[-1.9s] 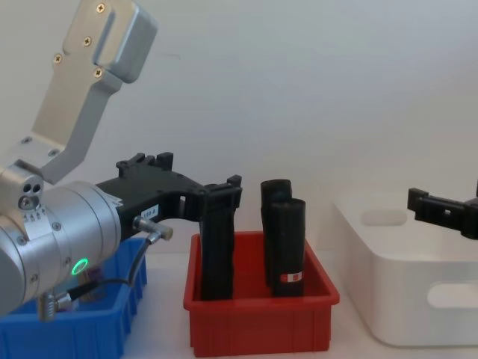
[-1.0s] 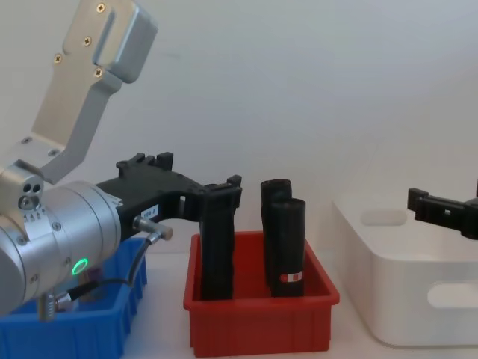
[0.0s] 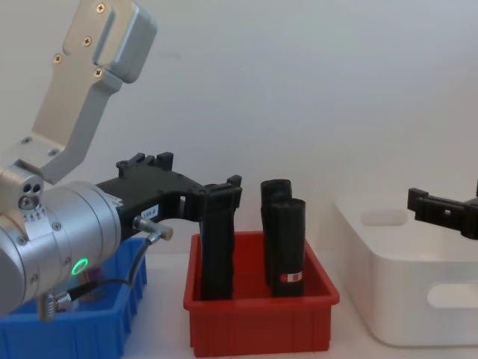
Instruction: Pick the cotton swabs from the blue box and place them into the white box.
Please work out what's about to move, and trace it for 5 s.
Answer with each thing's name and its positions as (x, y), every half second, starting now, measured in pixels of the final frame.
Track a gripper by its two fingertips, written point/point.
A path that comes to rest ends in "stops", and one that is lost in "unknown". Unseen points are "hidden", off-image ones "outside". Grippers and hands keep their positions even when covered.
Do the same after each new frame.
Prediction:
cotton swab jar with blue lid: (58, 304) (58, 304) (58, 304) (58, 304) (58, 304) (58, 304) (58, 304) (60, 299) (65, 287) (75, 261) (101, 220)
left gripper: (167, 161)/(236, 188) (152, 172)/(223, 196) (126, 192)/(193, 211) (75, 223)/(139, 235) (37, 248)/(100, 261) (31, 263)/(85, 274) (42, 270)/(83, 279) (51, 270)/(84, 278) (57, 260)/(87, 267) (68, 231)/(96, 238) (94, 188)/(123, 194)

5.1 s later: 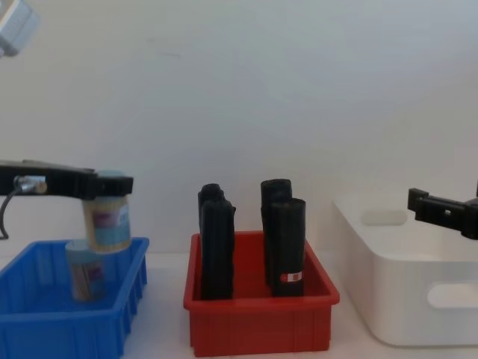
cotton swab jar with blue lid: (106, 212) (148, 185) (170, 175) (174, 173) (177, 171) (178, 171) (178, 171) (178, 171) (178, 170) (205, 165) (251, 156)
left gripper: (100, 180)/(129, 185) (141, 151)/(171, 156) (164, 139)/(193, 143) (168, 137)/(197, 140) (171, 134)/(201, 138) (172, 134)/(202, 138) (172, 134)/(202, 138) (168, 133)/(204, 138) (163, 132)/(207, 138) (158, 131)/(208, 138) (154, 130)/(208, 138)
right gripper: (413, 199)/(477, 188) (413, 199)/(477, 188) (402, 200)/(471, 185) (332, 208)/(398, 184) (263, 215)/(325, 183) (202, 216)/(260, 183) (166, 209)/(223, 180) (155, 204)/(208, 178) (152, 198)/(198, 178) (178, 190)/(221, 174) (224, 181)/(266, 166)

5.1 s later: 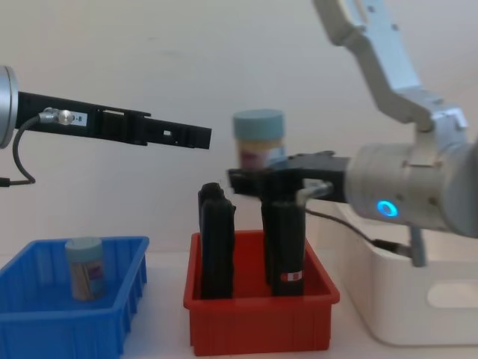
cotton swab jar with blue lid: (261, 155) (364, 153) (420, 165) (430, 218) (440, 271) (448, 305) (451, 312) stops
left gripper: (153, 130)/(208, 138) (153, 130)/(208, 138) (153, 130)/(208, 138) (153, 130)/(208, 138) (153, 130)/(208, 138) (153, 130)/(208, 138) (153, 130)/(208, 138) (157, 135)/(210, 145) (161, 150)/(219, 169) (164, 159)/(228, 183) (167, 162)/(235, 189)
right gripper: (234, 179)/(275, 165) (334, 175)/(377, 164) (390, 187)/(433, 177) (388, 203)/(437, 191) (387, 219)/(441, 205) (391, 211)/(449, 196) (404, 167)/(466, 153) (409, 162)/(472, 148) (412, 178)/(477, 165) (413, 194)/(477, 181) (413, 200)/(477, 188)

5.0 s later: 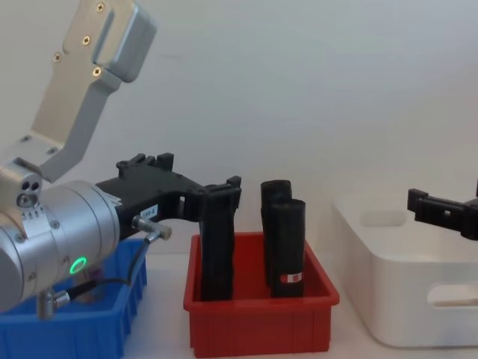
black roll with red-white label: (288, 259) (288, 259) (288, 259) (288, 259) (288, 259) (288, 259) (286, 257) (292, 228) (310, 185) (357, 171) (401, 184)
right gripper: (413, 200)/(477, 188) (412, 200)/(477, 188) (377, 206)/(437, 191) (342, 213)/(396, 195) (304, 218)/(354, 198) (273, 225)/(317, 205) (267, 228)/(301, 210) (276, 196)/(306, 181) (296, 148)/(326, 137) (343, 134)/(376, 123) (386, 145)/(420, 135)

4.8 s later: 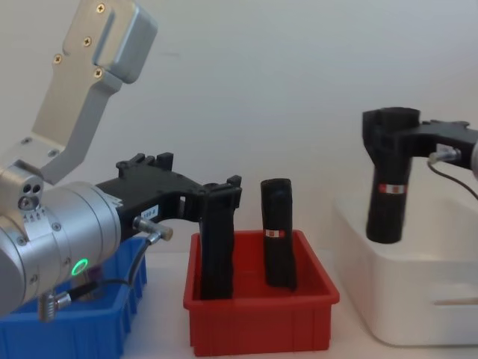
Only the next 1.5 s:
black roll with red-white label: (391, 175) (416, 197) (394, 249) hidden
right gripper: (376, 138)/(410, 126) (400, 157)/(435, 147) (388, 163)/(442, 153) (385, 161)/(442, 151)

